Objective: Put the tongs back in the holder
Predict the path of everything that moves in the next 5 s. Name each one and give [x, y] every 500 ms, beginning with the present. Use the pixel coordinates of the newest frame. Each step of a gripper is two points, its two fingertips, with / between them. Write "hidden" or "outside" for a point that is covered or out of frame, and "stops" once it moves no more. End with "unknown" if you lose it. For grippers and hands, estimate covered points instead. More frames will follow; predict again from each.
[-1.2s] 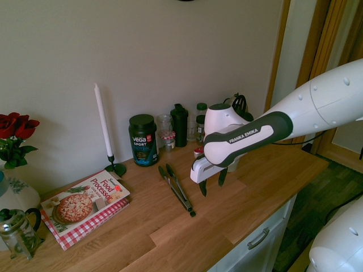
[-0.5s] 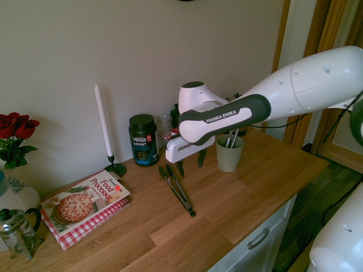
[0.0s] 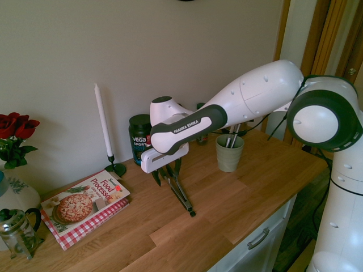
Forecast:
metal tongs with dark tips: [177, 189] [177, 189] [177, 190] [178, 184] [183, 165] [187, 146] [213, 117] [232, 111] [232, 120] [230, 128] [228, 135]
robot gripper: [160, 186]/[176, 177] [161, 187]/[174, 179] [162, 187]/[172, 181] [165, 181]/[172, 177] [169, 161]/[177, 157] [174, 142]/[181, 137] [204, 109]/[211, 105] [226, 101]/[234, 99] [226, 110]/[234, 108] [224, 118]/[235, 116] [221, 126]/[237, 124]

